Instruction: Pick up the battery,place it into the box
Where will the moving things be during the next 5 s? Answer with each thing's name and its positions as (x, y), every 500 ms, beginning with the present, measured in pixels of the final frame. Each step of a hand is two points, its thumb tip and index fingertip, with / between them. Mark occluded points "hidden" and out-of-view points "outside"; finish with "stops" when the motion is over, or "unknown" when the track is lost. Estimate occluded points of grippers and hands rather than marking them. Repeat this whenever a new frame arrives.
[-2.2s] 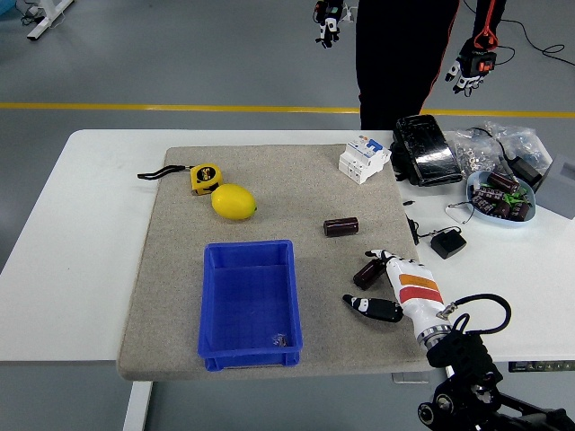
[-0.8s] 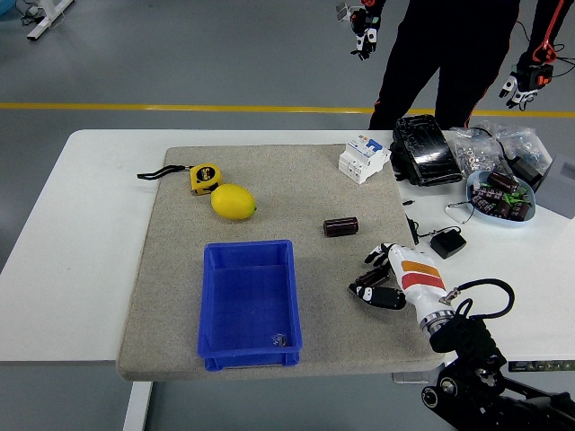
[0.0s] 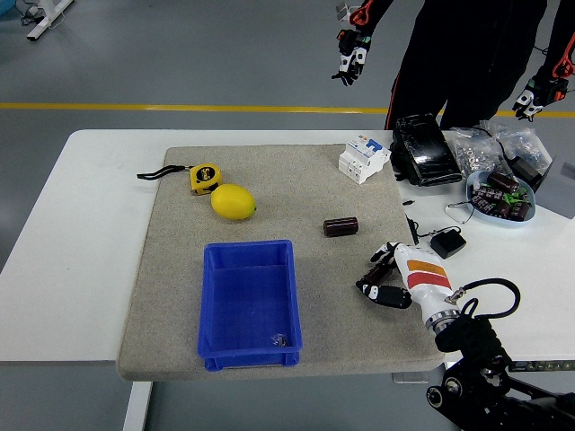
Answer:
dark cylindrical battery: (376, 275) (375, 273) (365, 264) (288, 252) (253, 290) (241, 296) stops
white five-fingered robot hand: (357, 284)/(371, 260) (356, 279)/(370, 260) (346, 269)/(361, 250) (270, 265)/(283, 235) (233, 286)/(242, 223) (256, 263)/(270, 186) (305, 241)/(319, 181) (324, 241)/(332, 194) (324, 238)/(327, 200) (341, 241)/(343, 211) (341, 241)/(344, 214)
gloved human hand on the left: (332, 77)/(347, 85) (300, 105)/(320, 113) (306, 114)/(324, 118) (324, 124)/(341, 127) (338, 109)/(353, 114) (351, 172)/(341, 181) (345, 182)/(327, 196) (287, 109)/(291, 124) (321, 76)/(332, 89) (337, 76)/(348, 89) (310, 78)/(326, 90)
gloved human hand on the right: (515, 108)/(519, 118) (489, 107)/(492, 115) (470, 111)/(475, 119) (484, 109)/(489, 117) (516, 110)/(520, 118) (493, 94)/(497, 102) (478, 81)/(479, 90) (484, 95)/(488, 102) (510, 98)/(515, 104) (519, 97)/(524, 104) (521, 92)/(526, 98)

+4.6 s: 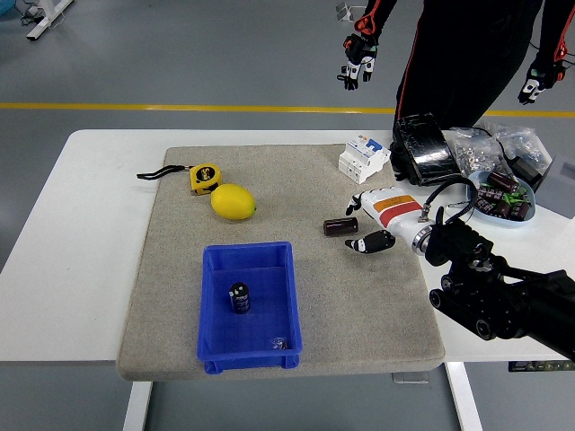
dark cylindrical battery: (341, 227) (341, 227) (338, 232) (329, 239) (324, 242) (323, 242) (323, 242) (323, 242) (323, 242) (325, 245) (328, 248)
white five-fingered robot hand: (345, 242)/(347, 214) (340, 240)/(343, 214) (337, 253)/(340, 225) (334, 263)/(333, 234) (319, 265)/(317, 237) (309, 258)/(307, 235) (314, 254)/(314, 234) (318, 253)/(316, 228) (322, 256)/(320, 231) (321, 255)/(322, 236) (321, 254)/(325, 239)
gloved human hand on the left: (338, 77)/(349, 90) (303, 78)/(320, 90) (327, 168)/(327, 185) (316, 145)/(310, 159) (325, 101)/(332, 108) (340, 74)/(351, 80) (337, 50)/(345, 59) (324, 21)/(332, 29) (320, 28)/(328, 37) (318, 35)/(326, 44) (322, 39)/(331, 48)
gloved human hand on the right: (519, 97)/(525, 104) (522, 90)/(526, 97) (492, 72)/(493, 79) (484, 80)/(485, 87) (502, 96)/(505, 103) (514, 98)/(520, 106) (496, 94)/(506, 104) (462, 70)/(473, 81) (454, 66)/(464, 77) (454, 65)/(464, 77) (462, 71)/(471, 83)

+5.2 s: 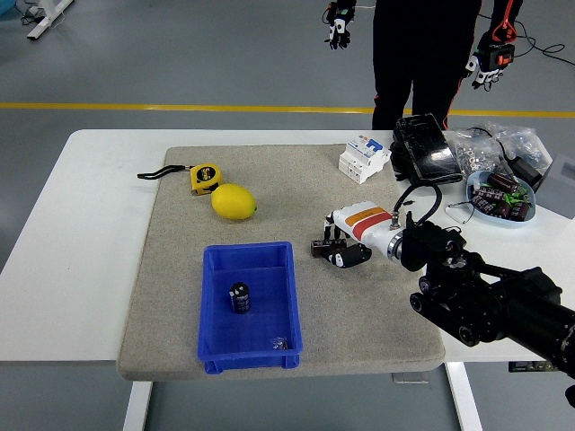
dark cylindrical battery: (329, 248) (330, 249) (327, 245) (319, 230) (283, 231) (249, 260) (266, 267) (263, 270) stops
white five-fingered robot hand: (323, 254)/(326, 240) (324, 256)/(327, 240) (322, 251)/(325, 236) (314, 238)/(317, 221) (277, 241)/(278, 221) (241, 270)/(238, 252) (240, 267)/(238, 253) (263, 217)/(265, 203) (350, 175)/(356, 160) (426, 168)/(438, 148) (454, 146)/(475, 125)

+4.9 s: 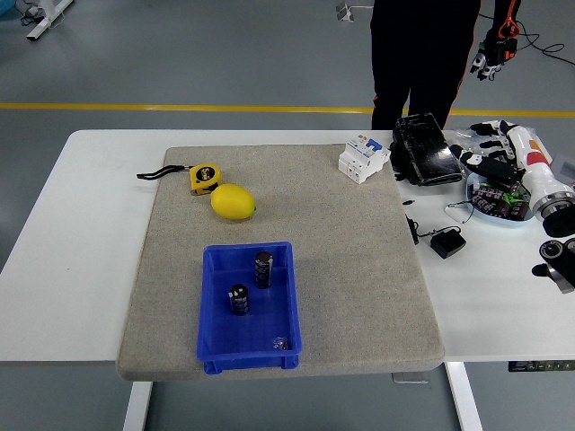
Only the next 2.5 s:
white five-fingered robot hand: (451, 148)/(471, 127) (464, 137)/(490, 117) (472, 134)/(498, 115) (476, 140)/(502, 121) stops
gloved human hand on the left: outside (360, 59)/(344, 79) (293, 157)/(279, 183) (273, 256)/(255, 279) (268, 289)/(251, 312) (267, 295)/(249, 315)
gloved human hand on the right: (472, 71)/(480, 79) (478, 103)/(486, 111) (456, 94)/(462, 99) (417, 76)/(421, 84) (404, 66)/(406, 75) outside

